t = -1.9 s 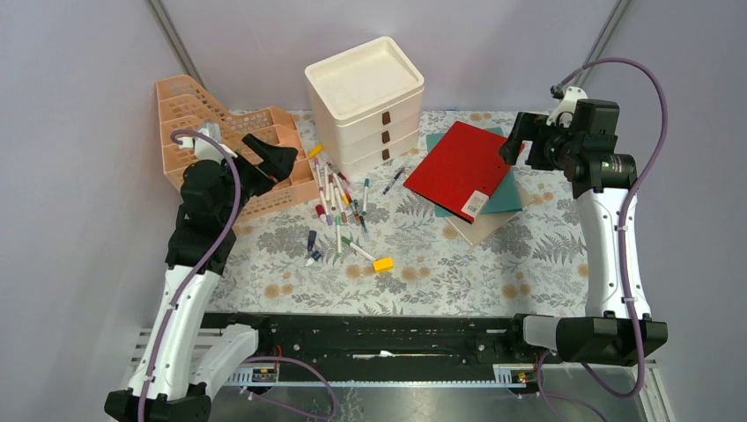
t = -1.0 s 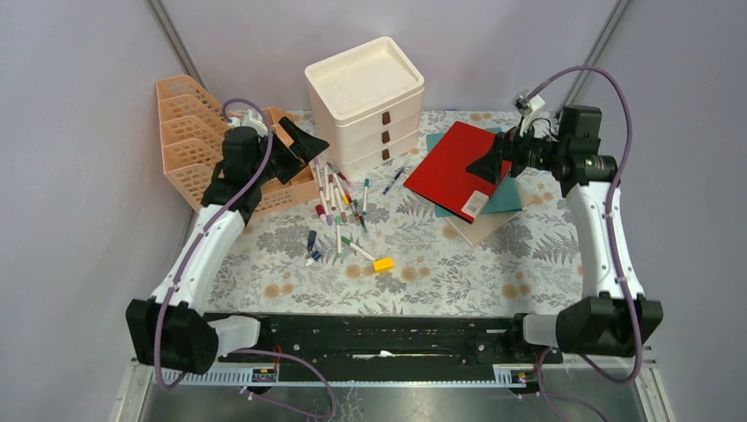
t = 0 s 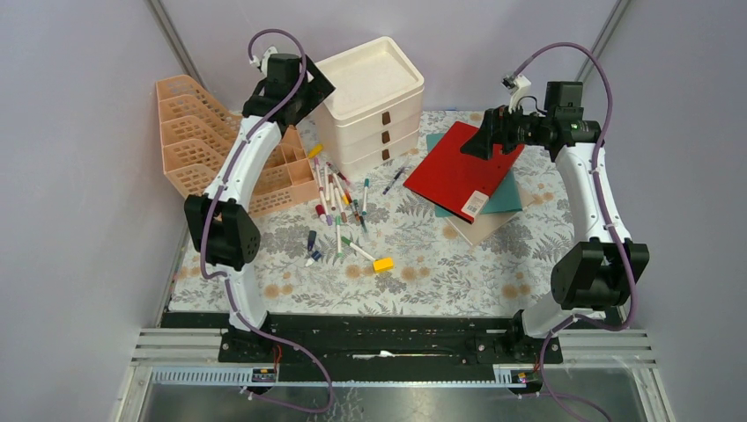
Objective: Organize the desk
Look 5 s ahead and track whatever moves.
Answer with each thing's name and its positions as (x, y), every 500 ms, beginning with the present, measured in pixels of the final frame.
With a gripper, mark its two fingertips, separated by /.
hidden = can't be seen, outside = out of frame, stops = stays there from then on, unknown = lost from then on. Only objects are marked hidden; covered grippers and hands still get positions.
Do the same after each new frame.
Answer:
robot's left gripper: (307, 109)/(331, 86) (278, 118)/(292, 93) (291, 126)/(295, 119) (320, 132)/(322, 129) (333, 144)/(335, 143) (323, 138)/(331, 133) (312, 134)/(327, 131) (311, 137)/(326, 136) (308, 146)/(323, 147) (306, 144)/(320, 146) (310, 147)/(325, 149)
robot's right gripper: (460, 149)/(479, 139) (460, 149)/(478, 140) (458, 154)/(476, 145) (458, 158)/(476, 150) (458, 161)/(476, 154) (460, 162)/(479, 156) stops

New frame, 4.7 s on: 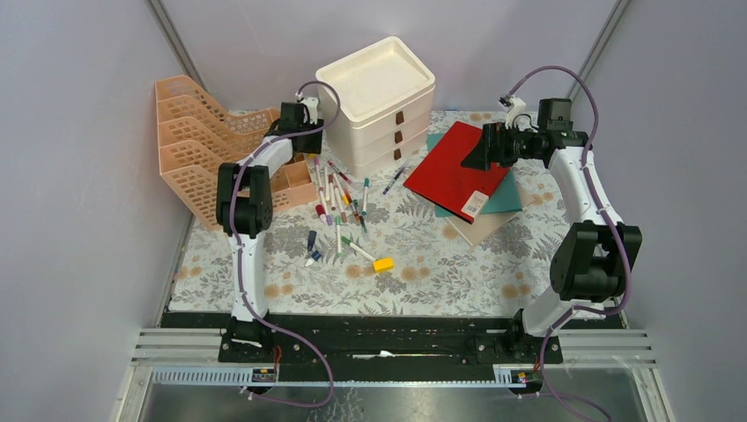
cream drawer unit: (377, 105) (378, 105) (384, 104) (392, 104) stops
small yellow highlighter: (314, 152) (314, 152) (314, 152) (314, 152) (314, 152) (314, 152) hidden hidden hidden hidden (317, 167)
robot's left gripper: (305, 146)/(319, 148) (315, 147)/(330, 148) (326, 142)/(342, 141) (325, 140)/(341, 141) (313, 137)/(328, 140) (311, 146)/(323, 150) (315, 150)/(319, 152) (318, 149)/(318, 149) (320, 134)/(321, 134) (324, 154)/(325, 154) (317, 162)/(318, 162)
robot's right gripper: (462, 163)/(480, 159) (463, 163)/(481, 159) (461, 152)/(477, 149) (461, 152)/(477, 150) (460, 156)/(476, 155) (460, 156)/(476, 155) (460, 156)/(476, 155) (459, 156)/(475, 156) (457, 162)/(472, 157) (423, 161)/(441, 145) (405, 127)/(422, 118)

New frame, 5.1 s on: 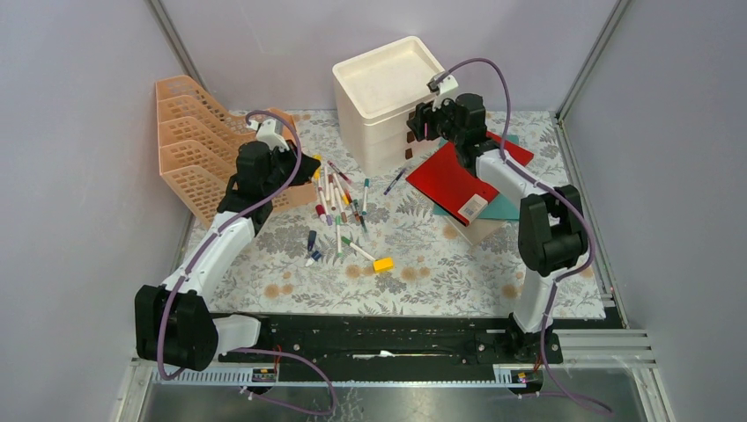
cream drawer with brown handle: (396, 104) (396, 104) (396, 104) (403, 113) (409, 122) stops
small yellow highlighter: (317, 167) (317, 167) (319, 167) (331, 153) (352, 138) (405, 118) (412, 115) (413, 114) hidden hidden hidden
robot's left gripper: (317, 162)/(318, 162) (317, 162)/(318, 162) (318, 162)/(319, 162) (323, 158)/(323, 158) (355, 130)/(356, 130) (409, 116)/(410, 116) (408, 115)/(409, 116) (412, 116)/(412, 116) (412, 111)/(420, 117) (393, 112)/(417, 126) (331, 136)/(364, 141)
robot's right gripper: (407, 123)/(422, 115) (408, 120)/(419, 116) (410, 119)/(417, 117) (414, 122)/(414, 122) (428, 144)/(428, 144) (425, 153)/(445, 143) (432, 167)/(453, 153) (433, 173)/(454, 159) (436, 172)/(457, 159) (439, 178)/(458, 163) (443, 195)/(458, 179)

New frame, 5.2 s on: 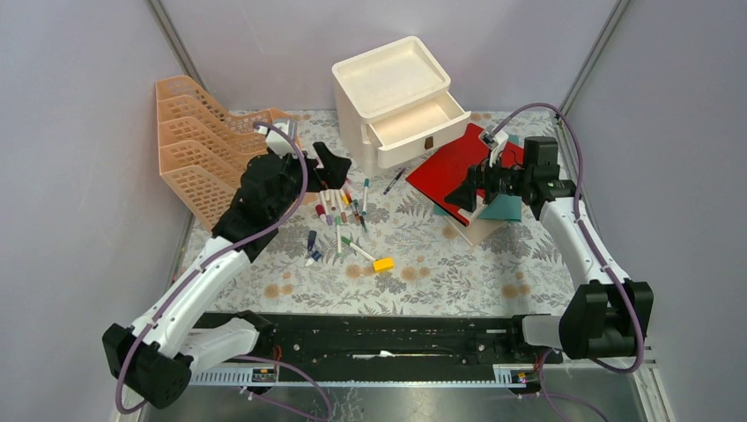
short dark blue marker: (312, 240) (312, 240) (312, 240) (312, 241) (313, 242) (315, 241) (323, 229) (356, 172) (397, 103) hidden hidden
robot's left gripper: (318, 160)/(349, 159) (322, 183)/(350, 173) (324, 203)/(351, 193) (305, 240)/(325, 235) (307, 236)/(321, 234) (311, 239)/(317, 238) (320, 227)/(325, 225) (356, 172)/(359, 171) (397, 99)/(402, 101) (397, 103)/(417, 113) (333, 143)/(362, 146)
robot's right gripper: (445, 198)/(461, 184) (450, 195)/(467, 184) (455, 203)/(475, 200) (457, 215)/(476, 209) (456, 216)/(474, 209) (455, 215)/(473, 208) (454, 218)/(468, 207) (452, 223)/(460, 208) stops

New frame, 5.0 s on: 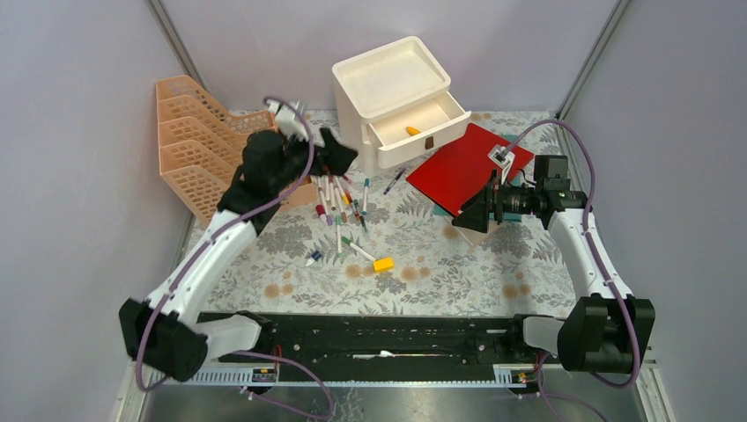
small blue and white tube: (313, 258) (313, 258) (313, 258) (314, 258) (320, 259) (333, 251) (342, 246) hidden hidden hidden hidden
robot's left gripper: (330, 149)/(358, 152) (309, 238)/(337, 233) (309, 261)/(330, 263) (309, 258)/(328, 260) (311, 258)/(325, 259) (318, 259)/(323, 259) (366, 230)/(370, 231) (418, 219)/(421, 222) stops
robot's right gripper: (452, 220)/(461, 207) (452, 221)/(460, 208) (451, 223)/(460, 211) (451, 223)/(460, 211) (451, 223)/(460, 211) (451, 223)/(459, 212) (439, 229)/(445, 214) (428, 214)/(437, 203) (420, 214)/(430, 209) stops

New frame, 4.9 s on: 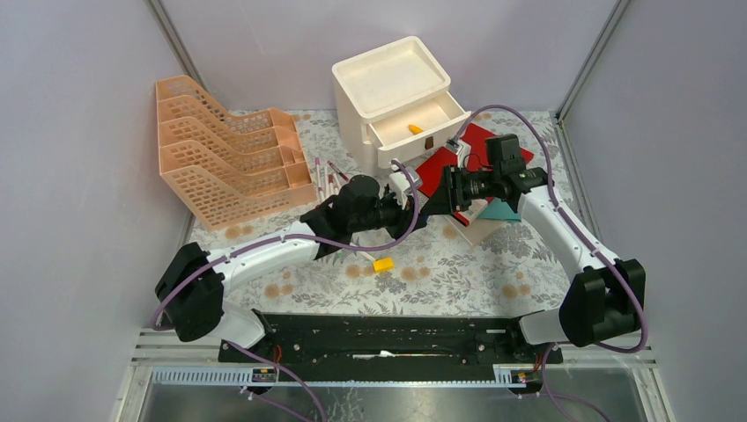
small blue and white tube: hidden hidden (425, 210) hidden hidden hidden (428, 127) stops
robot's left gripper: (424, 219)/(426, 222) (423, 221)/(425, 224) (394, 193)/(419, 211) (325, 185)/(355, 185) (305, 206)/(333, 198) (307, 210)/(334, 200) (311, 220)/(337, 209) (310, 222)/(326, 214) (314, 211)/(320, 208) (314, 215)/(322, 212) (316, 216)/(321, 214)
robot's right gripper: (420, 212)/(425, 211) (418, 217)/(419, 216) (419, 201)/(421, 200) (424, 119)/(427, 116) (416, 109)/(429, 99) (412, 121)/(434, 102) (435, 178)/(452, 162) (450, 210)/(468, 199) (452, 214)/(471, 204) (449, 204)/(466, 195) (448, 200)/(463, 191)

